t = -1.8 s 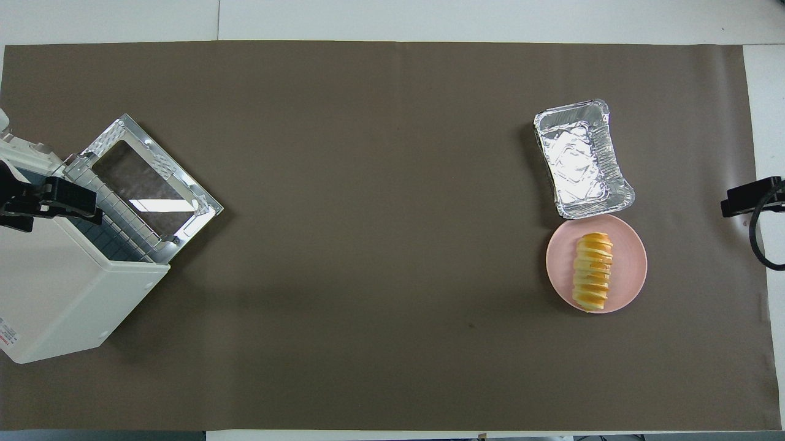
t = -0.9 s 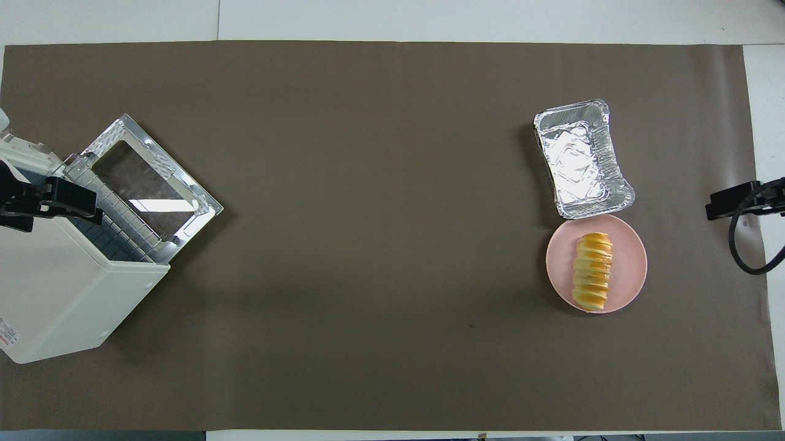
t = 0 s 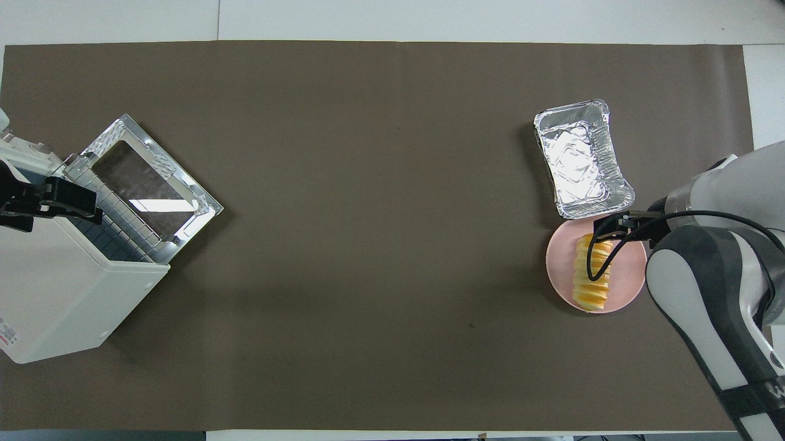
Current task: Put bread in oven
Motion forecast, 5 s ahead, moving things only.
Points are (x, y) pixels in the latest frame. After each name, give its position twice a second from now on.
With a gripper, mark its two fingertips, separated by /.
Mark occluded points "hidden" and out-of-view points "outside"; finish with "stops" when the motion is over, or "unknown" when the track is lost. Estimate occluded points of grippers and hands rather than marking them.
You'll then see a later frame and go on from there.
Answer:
yellow ridged bread roll: (592, 271) (592, 271) (592, 271) (592, 271) (592, 271) (600, 261) (616, 243) (623, 181) (599, 149) (570, 154) (564, 160)
robot's right gripper: (647, 242)/(597, 237) (628, 260)/(582, 253) (618, 268)/(575, 258) (613, 275)/(572, 264) (598, 274)/(579, 269) (594, 266)/(589, 265) (632, 215)/(627, 214) (624, 154)/(619, 154) (583, 146)/(576, 146) (589, 155)/(559, 157) (614, 143)/(573, 147)

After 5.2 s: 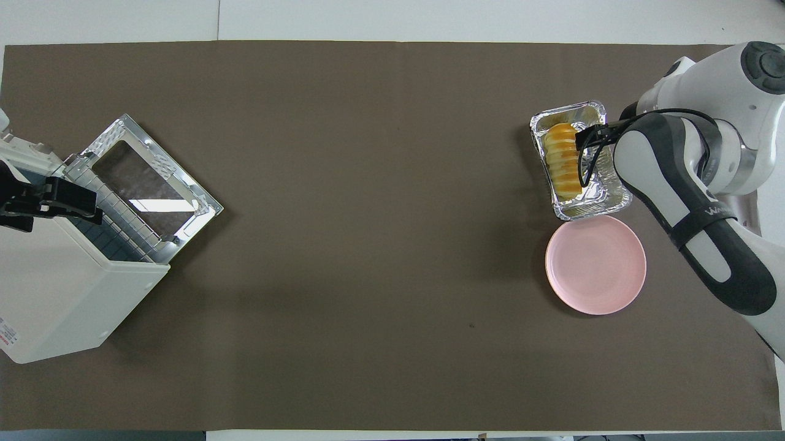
yellow ridged bread roll: (564, 160) (564, 160) (564, 160) (554, 154) (502, 144) (437, 145) (387, 181) stops
aluminium foil tray: (579, 160) (579, 160) (579, 160) (567, 154) (513, 145) (445, 146) (390, 182) stops
robot's left gripper: (95, 217)/(29, 224) (95, 217)/(29, 224) (95, 217)/(29, 224) (95, 217)/(29, 224) (95, 217)/(29, 224) (95, 217)/(29, 224) (95, 217)/(29, 224) (95, 217)/(29, 224) (93, 214)/(27, 222) (126, 188)/(60, 194) (287, 170)/(229, 173)
robot's right gripper: (623, 140)/(581, 146) (623, 157)/(586, 163) (602, 168)/(596, 169) (595, 161)/(594, 161) (517, 152)/(517, 152) (438, 170)/(437, 170) (421, 191)/(410, 191) (466, 182)/(422, 184) (610, 193)/(553, 197) (757, 224)/(688, 217) (760, 217)/(692, 210)

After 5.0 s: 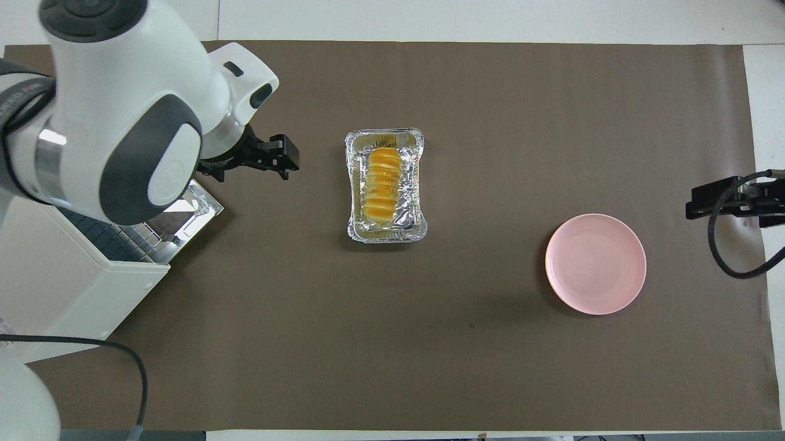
yellow ridged bread roll: (383, 185) (383, 185) (383, 185) (383, 185) (383, 185) (384, 184) (369, 173) (318, 142) (237, 146) (141, 163) (108, 178)
aluminium foil tray: (385, 185) (385, 185) (385, 185) (385, 185) (385, 185) (385, 184) (370, 174) (319, 147) (238, 145) (135, 156) (102, 172)
robot's left gripper: (294, 169)/(236, 172) (413, 169)/(363, 173) (444, 185)/(397, 186) (452, 201)/(408, 203) (447, 202)/(411, 204) (431, 200)/(418, 201) (410, 195)/(409, 195) (357, 159)/(356, 159) (232, 134)/(231, 134) (183, 145)/(182, 146) (151, 164)/(150, 165)

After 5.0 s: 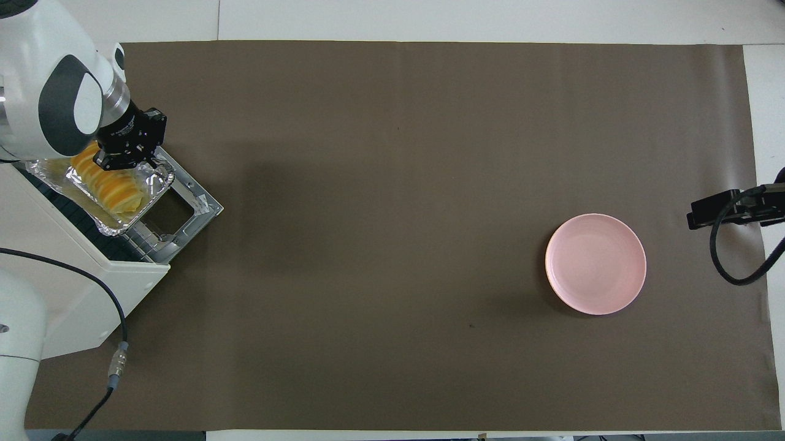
yellow ridged bread roll: (107, 179) (100, 195) (98, 205) (90, 211) (87, 215) stops
aluminium foil tray: (101, 173) (95, 191) (92, 199) (84, 203) (82, 208) stops
robot's left gripper: (150, 166)/(149, 166) (145, 177)/(144, 178) (141, 187)/(141, 188) (125, 196)/(124, 197) (126, 199)/(125, 200) (122, 202)/(121, 203) (123, 200)/(118, 204) (135, 181)/(96, 211) (133, 159)/(90, 191) (127, 149)/(77, 179) (100, 168)/(34, 184)

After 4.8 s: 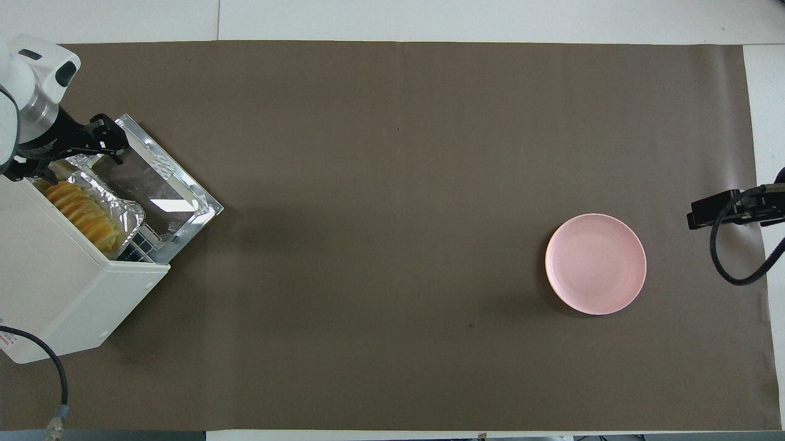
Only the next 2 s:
robot's left gripper: (116, 158)/(55, 177) (90, 200)/(20, 205) (109, 203)/(43, 202) (108, 198)/(45, 194) (115, 198)/(52, 193)

